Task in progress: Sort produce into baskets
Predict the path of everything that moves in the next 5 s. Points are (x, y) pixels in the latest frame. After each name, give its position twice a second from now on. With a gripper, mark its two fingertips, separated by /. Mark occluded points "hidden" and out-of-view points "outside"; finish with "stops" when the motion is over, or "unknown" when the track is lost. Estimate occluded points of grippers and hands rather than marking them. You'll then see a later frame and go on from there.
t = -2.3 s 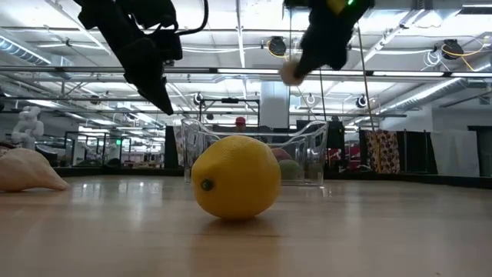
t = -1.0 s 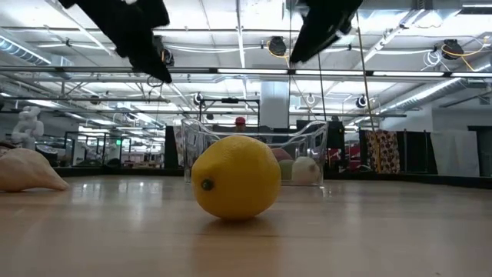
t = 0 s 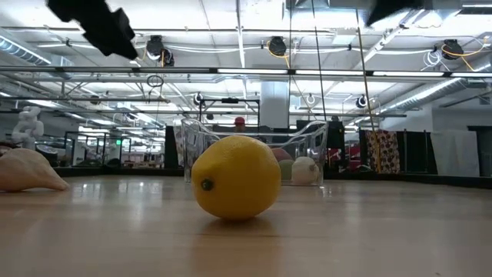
green pear: hidden hidden hidden hidden hidden hidden hidden (371, 80) (287, 94) (271, 121) (271, 152)
robot's left gripper: (136, 57)/(125, 41) (137, 73)/(126, 63) (143, 81)/(133, 70) (145, 78)/(136, 67) (145, 78)/(136, 67) (146, 78)/(137, 67) (151, 77)/(142, 69) (159, 78)/(152, 74) (148, 93)/(139, 92) (141, 98)/(133, 98) (140, 99)/(132, 97)
robot's right gripper: outside/(367, 26) outside outside outside outside outside outside (315, 50)/(294, 35) (261, 94)/(251, 85) (255, 119)/(244, 115) (268, 121)/(255, 117)

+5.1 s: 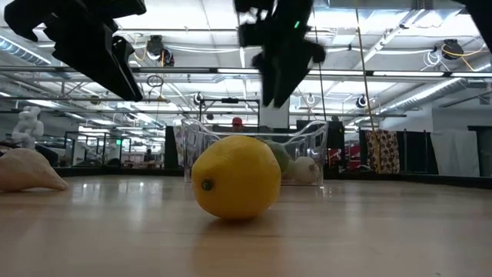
robot's left gripper: (140, 99)/(132, 97) (124, 95)/(113, 88) outside outside outside outside outside outside outside outside outside
robot's right gripper: (277, 107)/(266, 106) (311, 32)/(301, 43) (293, 30)/(275, 42) (303, 27)/(284, 45) stops

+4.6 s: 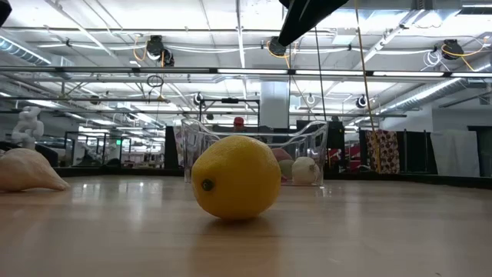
yellow bell pepper: hidden hidden hidden hidden hidden hidden hidden (175, 12) (209, 36) (256, 72) (282, 119)
robot's left gripper: outside outside outside outside outside outside outside outside (209, 16)/(209, 16) (255, 43)/(256, 43) (280, 101)/(280, 101)
robot's right gripper: (304, 27)/(283, 43) (304, 27)/(283, 43) (304, 27)/(283, 43) (304, 27)/(283, 43) (304, 27)/(283, 43) (304, 27)/(283, 43) (304, 27)/(283, 43) (304, 28)/(283, 43) (330, 50)/(308, 63) (347, 37)/(333, 43) (350, 24)/(337, 32)

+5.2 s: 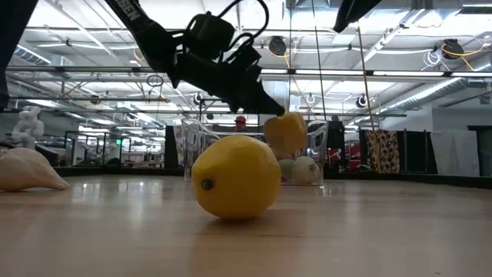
yellow bell pepper: (285, 132) (292, 162) stops
robot's left gripper: (280, 111)/(280, 110) (277, 111)/(281, 109) (247, 41)/(248, 33) (117, 82)/(112, 71) (75, 112)/(69, 102) (71, 135)/(59, 129) (53, 156)/(26, 152) (35, 179)/outside (35, 177)/(4, 177) (59, 157)/(36, 152) (49, 162)/(24, 159)
robot's right gripper: (350, 24)/(336, 32) (349, 23)/(335, 32) (340, 16)/(328, 27) (335, 11)/(323, 26) (343, 11)/(325, 34) (342, 12)/(323, 34) (342, 12)/(322, 33) (342, 12)/(322, 33) (342, 13)/(321, 33) (340, 10)/(319, 31) (339, 10)/(319, 31)

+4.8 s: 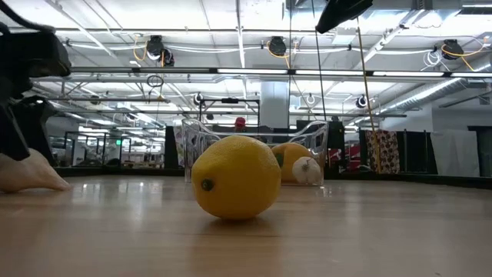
beige conch shell: (27, 171) (30, 171) (33, 170) (78, 130) (166, 70) (221, 67) hidden hidden hidden hidden hidden
robot's left gripper: (48, 160)/(21, 155) (44, 164)/(18, 161) (39, 168)/(17, 166) (63, 149)/(47, 146) (180, 34)/(179, 31) (221, 81)/(225, 79) (223, 107)/(231, 104) (219, 91)/(228, 83) (200, 60)/(201, 43) (196, 52)/(194, 33) (194, 53)/(192, 34)
robot's right gripper: (339, 10)/(319, 31) (339, 10)/(319, 31) (339, 10)/(319, 31) (339, 10)/(319, 31) (336, 10)/(317, 31) (335, 8)/(316, 30) (335, 7)/(316, 29) (339, 19)/(322, 41) (436, 94)/(425, 106) outside/(490, 109) outside

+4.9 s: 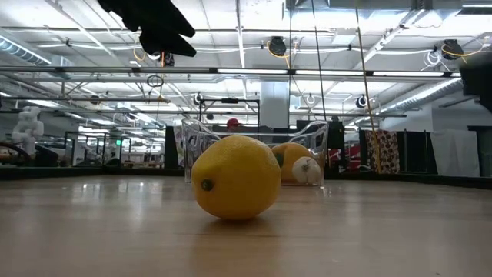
tan pointed shell: hidden hidden hidden hidden (322, 50) (241, 57) (228, 119) hidden hidden hidden hidden
robot's left gripper: (194, 53)/(192, 34) (194, 55)/(193, 38) (194, 55)/(193, 38) (194, 55)/(193, 38) (194, 55)/(193, 39) (159, 76)/(162, 71) (149, 83)/(150, 81) (144, 87)/(139, 77) (15, 115)/outside outside outside
robot's right gripper: outside outside outside outside (285, 14)/(292, 24) (220, 75)/(232, 76) (207, 114)/(224, 115) (253, 28)/(262, 46) (338, 9)/(306, 44) (326, 87)/(300, 98) (313, 82)/(292, 95)

